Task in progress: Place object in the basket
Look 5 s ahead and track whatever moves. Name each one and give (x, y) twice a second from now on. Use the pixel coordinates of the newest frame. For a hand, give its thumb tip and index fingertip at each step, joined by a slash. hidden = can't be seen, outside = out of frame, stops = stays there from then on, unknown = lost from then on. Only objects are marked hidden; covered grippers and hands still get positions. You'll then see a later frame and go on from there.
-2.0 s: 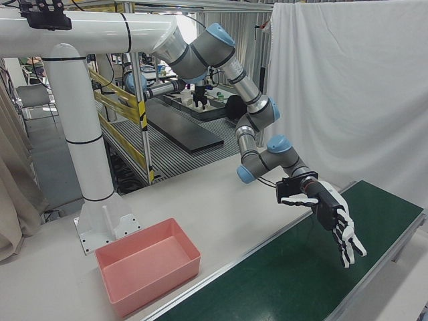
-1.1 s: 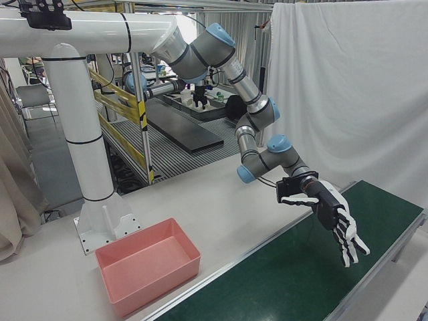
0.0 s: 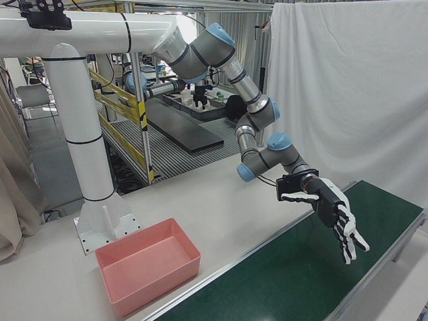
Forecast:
clear plastic bottle with red cap: hidden hidden hidden hidden hidden hidden hidden (207, 319) (220, 314) (233, 308) (246, 300)
white five-fingered robot hand: (282, 197)/(368, 249) (281, 197)/(368, 250) (280, 197)/(367, 251) (273, 203)/(362, 261) (265, 212)/(357, 274) (259, 222)/(350, 289) (252, 233)/(341, 306) (246, 244)/(333, 320) (237, 249)/(308, 320) (229, 254)/(284, 319) (225, 253)/(281, 320)

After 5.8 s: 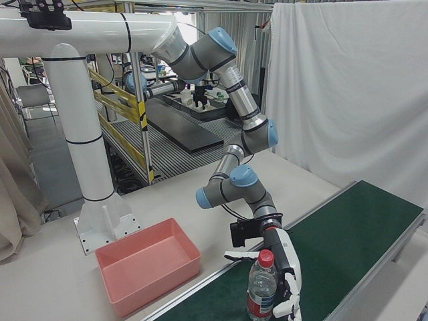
clear plastic bottle with red cap: (262, 288) (272, 278) (260, 261) (226, 237) (194, 213) (184, 207) (173, 201) (164, 194) (165, 191) (156, 216) (144, 247)
white five-fingered robot hand: (225, 254)/(274, 313) (249, 269)/(273, 287) (242, 263)/(254, 264) (207, 238)/(219, 241) (173, 214)/(184, 220) (162, 208)/(175, 214) (151, 201)/(165, 207) (141, 194)/(156, 201) (141, 162)/(153, 199) (139, 159)/(151, 200) (137, 161)/(150, 201)

